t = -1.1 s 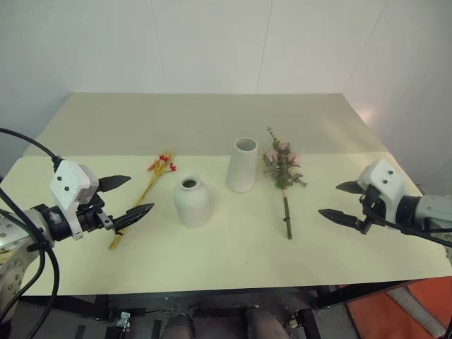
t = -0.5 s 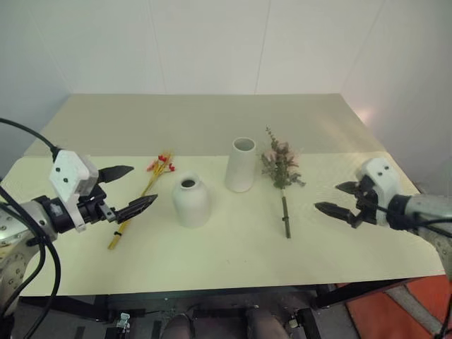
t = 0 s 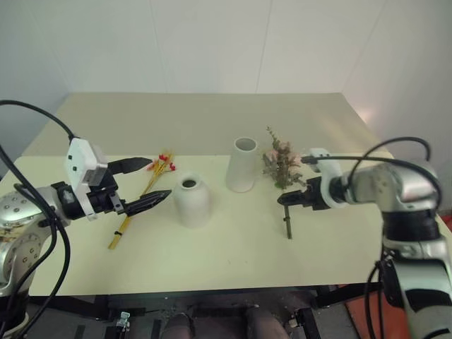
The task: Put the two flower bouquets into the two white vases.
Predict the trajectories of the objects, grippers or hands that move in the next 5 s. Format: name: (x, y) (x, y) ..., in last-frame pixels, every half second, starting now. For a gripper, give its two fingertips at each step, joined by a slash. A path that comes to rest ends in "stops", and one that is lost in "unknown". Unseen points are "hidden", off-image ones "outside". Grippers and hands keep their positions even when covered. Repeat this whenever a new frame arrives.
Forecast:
pink rose bouquet: (283, 175) (283, 175) (270, 174) (299, 93) (275, 39) (258, 29) (268, 20) (265, 24) (258, 35) (252, 57) (244, 87)
left gripper: (153, 161)/(172, 191) (165, 165)/(180, 198) (167, 167)/(183, 201) (166, 146)/(184, 173) (165, 137)/(184, 161) (164, 137)/(183, 162) (163, 138)/(182, 163) (163, 137)/(182, 162) (164, 136)/(183, 162) (164, 136)/(183, 162) (160, 138)/(181, 163)
right gripper: (290, 194)/(277, 201) (281, 189)/(267, 200) (278, 191)/(274, 194) (288, 124)/(284, 126) (260, 80)/(256, 81) (248, 66)/(243, 68) (258, 54)/(253, 56) (254, 59)/(249, 61) (247, 75)/(242, 77) (246, 99)/(235, 102) (255, 126)/(231, 135)

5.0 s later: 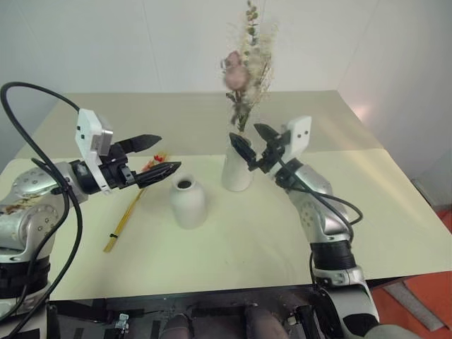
pink rose bouquet: (246, 86) (232, 97) (235, 97) (237, 97) stops
yellow bouquet with red flowers: (139, 196) (141, 195) (145, 184) (145, 158) (147, 123) (167, 51) (199, 66) (202, 114) (207, 127) (210, 128) (213, 129)
left gripper: (162, 138)/(182, 163) (151, 158)/(168, 171) (152, 179)/(156, 181) (146, 163)/(149, 165) (144, 139)/(146, 141) (170, 74)/(172, 77) (197, 106)/(200, 109) (190, 137)/(199, 145) (172, 152)/(186, 167) (159, 159)/(175, 180) (153, 165)/(170, 189)
right gripper: (254, 124)/(230, 133) (264, 147)/(246, 168) (268, 167)/(261, 196) (273, 170)/(267, 201) (276, 173)/(272, 205) (278, 176)/(274, 207) (278, 180)/(273, 210) (279, 184)/(273, 214) (284, 182)/(276, 210) (291, 178)/(280, 204) (295, 177)/(282, 201)

